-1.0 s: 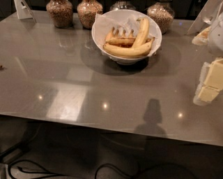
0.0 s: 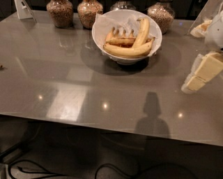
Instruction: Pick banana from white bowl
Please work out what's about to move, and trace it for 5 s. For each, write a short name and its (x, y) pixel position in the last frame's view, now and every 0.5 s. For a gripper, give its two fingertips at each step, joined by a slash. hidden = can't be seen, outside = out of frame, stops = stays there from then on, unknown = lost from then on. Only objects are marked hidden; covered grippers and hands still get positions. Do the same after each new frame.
robot gripper: (192, 34)/(186, 91) (177, 19)/(167, 74) (160, 9)/(152, 63) (141, 9)/(141, 62) (139, 16)/(141, 62) (137, 24)/(142, 63) (138, 34)/(145, 64) (140, 39)/(145, 63) (140, 41)/(144, 60) (139, 43)/(143, 58) (138, 42)/(141, 57)

